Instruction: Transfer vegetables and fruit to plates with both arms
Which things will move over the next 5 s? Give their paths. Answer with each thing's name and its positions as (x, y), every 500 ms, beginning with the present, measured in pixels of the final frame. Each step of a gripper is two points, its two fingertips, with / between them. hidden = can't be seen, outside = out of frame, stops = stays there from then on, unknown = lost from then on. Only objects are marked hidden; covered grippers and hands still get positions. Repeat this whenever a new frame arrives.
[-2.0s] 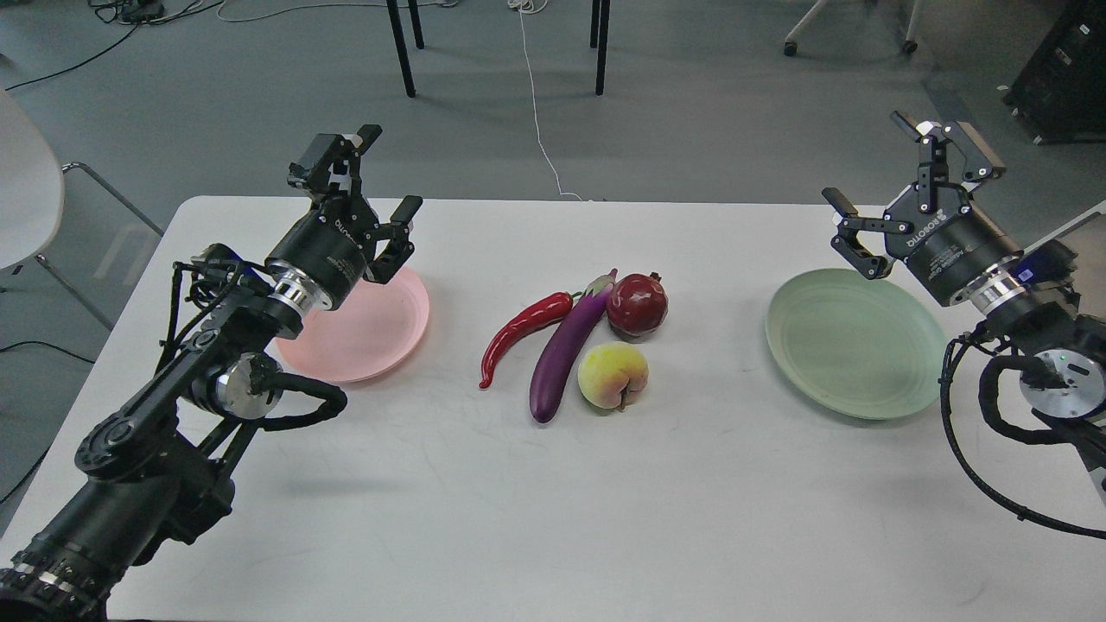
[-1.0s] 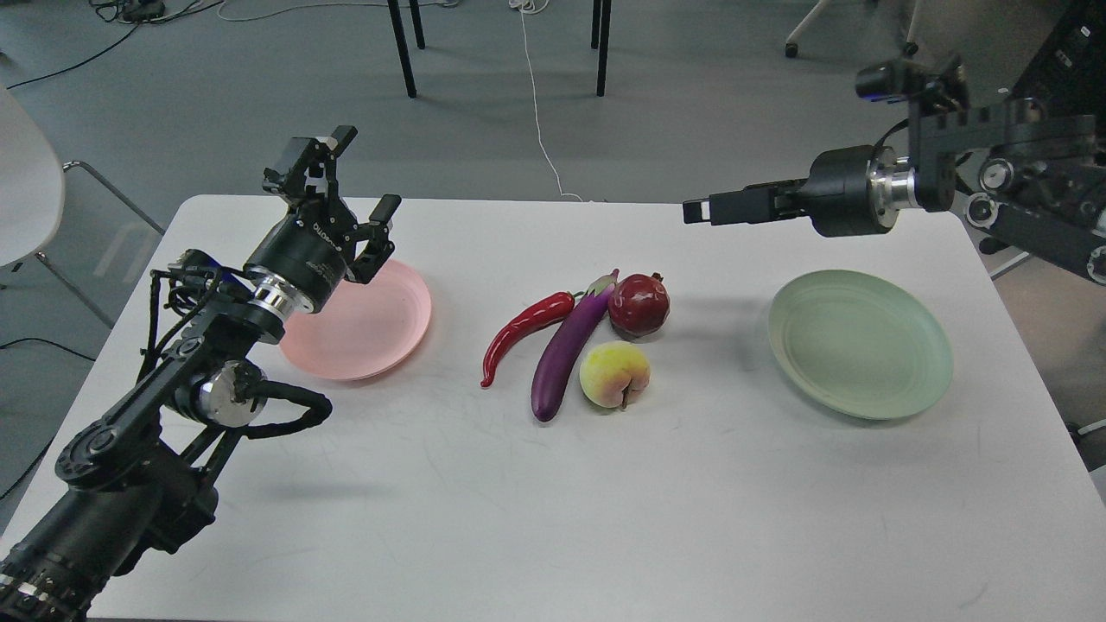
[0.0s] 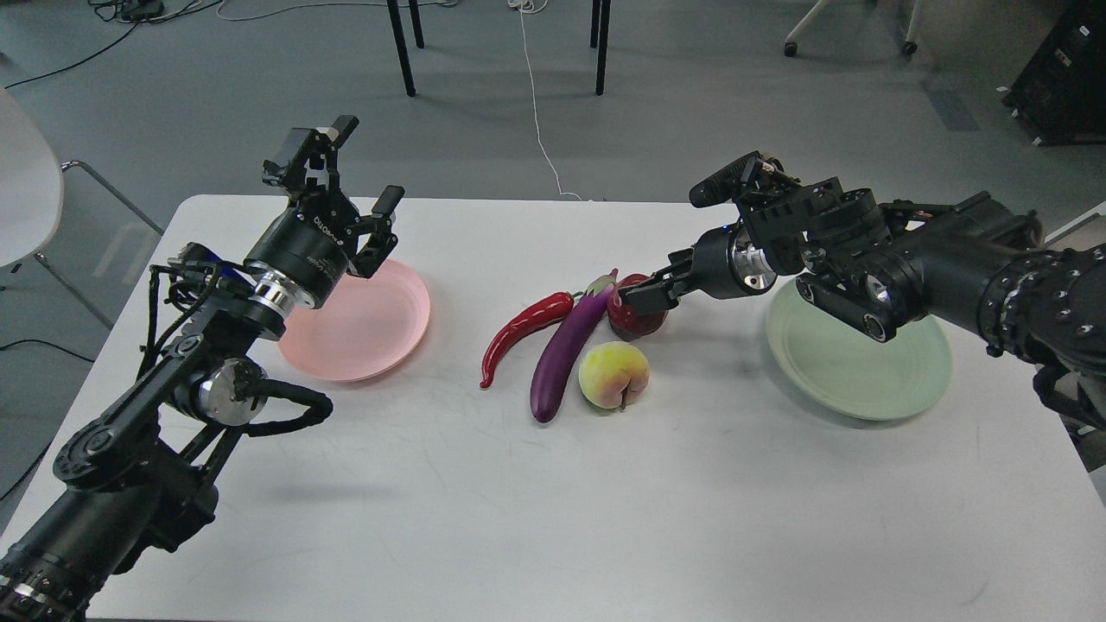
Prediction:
red pomegranate: (636, 304) (636, 304) (639, 301) (641, 293) (639, 261) (847, 285) (837, 304) (826, 311) (823, 326) stops
robot's left gripper: (357, 122)/(404, 187) (346, 114)/(394, 180) (345, 113)/(393, 179) (340, 112)/(389, 178) (337, 109)/(386, 176) (349, 114)/(397, 180) (357, 112)/(405, 178) (353, 112)/(401, 179) (355, 116)/(402, 182) (347, 109)/(395, 176) (340, 106)/(387, 173)
robot's right gripper: (625, 298)/(671, 267) (614, 317)/(660, 286) (623, 317)/(665, 288) (638, 313)/(657, 299) (647, 271)/(667, 256) (840, 303)/(860, 287) (835, 332)/(856, 314) (816, 339)/(860, 300) (761, 271)/(808, 236) (619, 342)/(659, 301) (596, 378)/(632, 332)

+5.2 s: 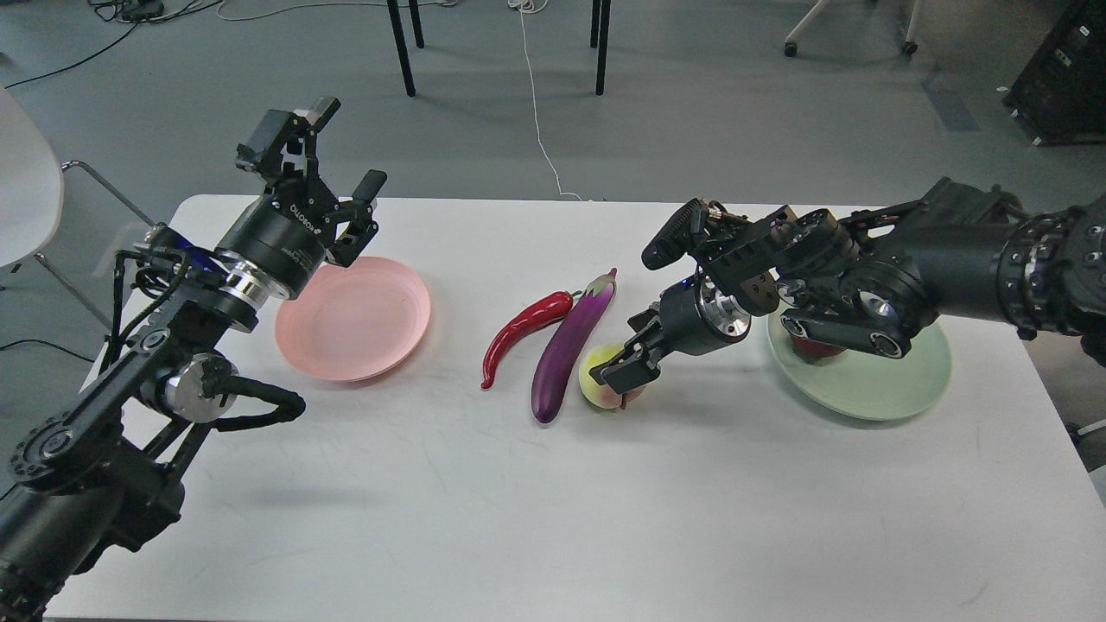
yellow peach: (613, 375) (613, 375) (613, 377) (625, 342) (735, 273) (913, 301) (912, 327) (903, 333) (903, 332) (892, 338) (893, 337)
robot's left gripper: (339, 105)/(387, 173) (338, 105)/(386, 173) (337, 105)/(385, 172) (336, 104)/(384, 172) (339, 102)/(388, 170) (347, 105)/(394, 173) (345, 104)/(393, 172) (343, 103)/(390, 172) (343, 100)/(390, 169) (374, 99)/(403, 163) (600, 308)/(555, 281)
robot's right gripper: (596, 377)/(632, 331) (593, 386)/(628, 339) (585, 394)/(617, 350) (602, 382)/(615, 363) (755, 244)/(771, 223) (912, 309)/(933, 291) (875, 336)/(907, 309) (871, 343)/(919, 305) (835, 176)/(888, 170) (854, 63)/(812, 134) (919, 107)/(855, 174)

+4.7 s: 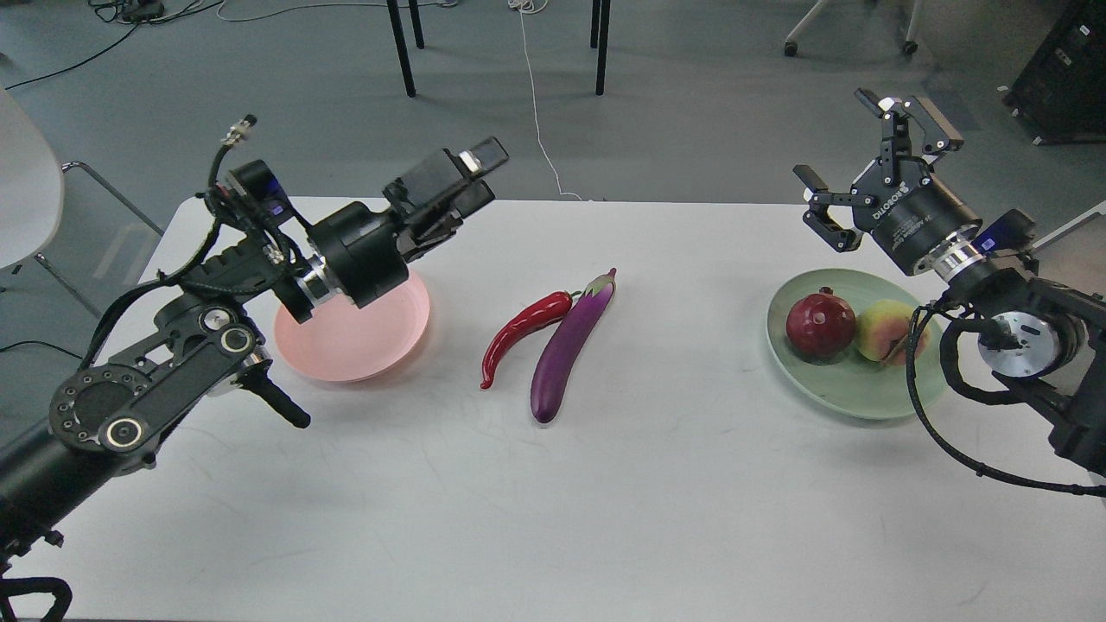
red chili pepper: (524, 328) (524, 328) (524, 328) (524, 328) (524, 325) (525, 322) (473, 228) (375, 247) (346, 279) (338, 290) (330, 295)
robot's left gripper: (524, 178)/(507, 212) (590, 321)/(547, 280) (533, 331)/(493, 289) (521, 342)/(500, 318) (521, 347)/(500, 324) (512, 340)/(507, 334) (491, 246)/(484, 241) (354, 265)/(345, 262) (338, 300)/(329, 297) (333, 309)/(319, 304) (331, 313)/(298, 303)
robot's right gripper: (864, 96)/(805, 165) (934, 123)/(870, 189) (941, 129)/(875, 193) (948, 129)/(880, 192) (949, 129)/(881, 193) (950, 131)/(882, 194) (946, 133)/(878, 196) (942, 140)/(875, 203) (940, 148)/(875, 210) stops

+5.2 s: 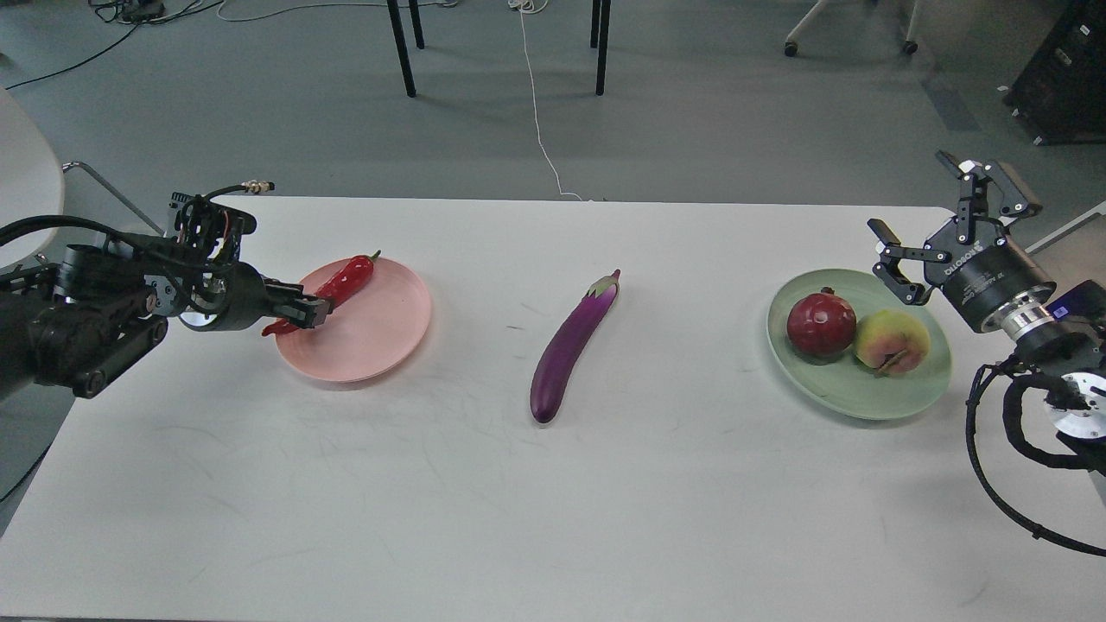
purple eggplant: (570, 347) (570, 347) (570, 347) (570, 347) (570, 347) (571, 346) (557, 335) (467, 297) (363, 319) (356, 321) (347, 322)
robot's left gripper: (335, 315)/(289, 300) (449, 230)/(398, 202) (636, 347)/(601, 294) (592, 361)/(556, 313) (583, 370)/(547, 324) (573, 367)/(557, 347) (574, 356)/(569, 350) (467, 308)/(461, 303) (356, 338)/(348, 333) (364, 342)/(336, 325) (371, 342)/(321, 314)
robot's right gripper: (939, 156)/(874, 217) (939, 156)/(875, 217) (953, 160)/(888, 222) (956, 160)/(891, 221) (956, 160)/(891, 222) (960, 160)/(895, 221) (962, 160)/(896, 221) (955, 161)/(890, 222) stops

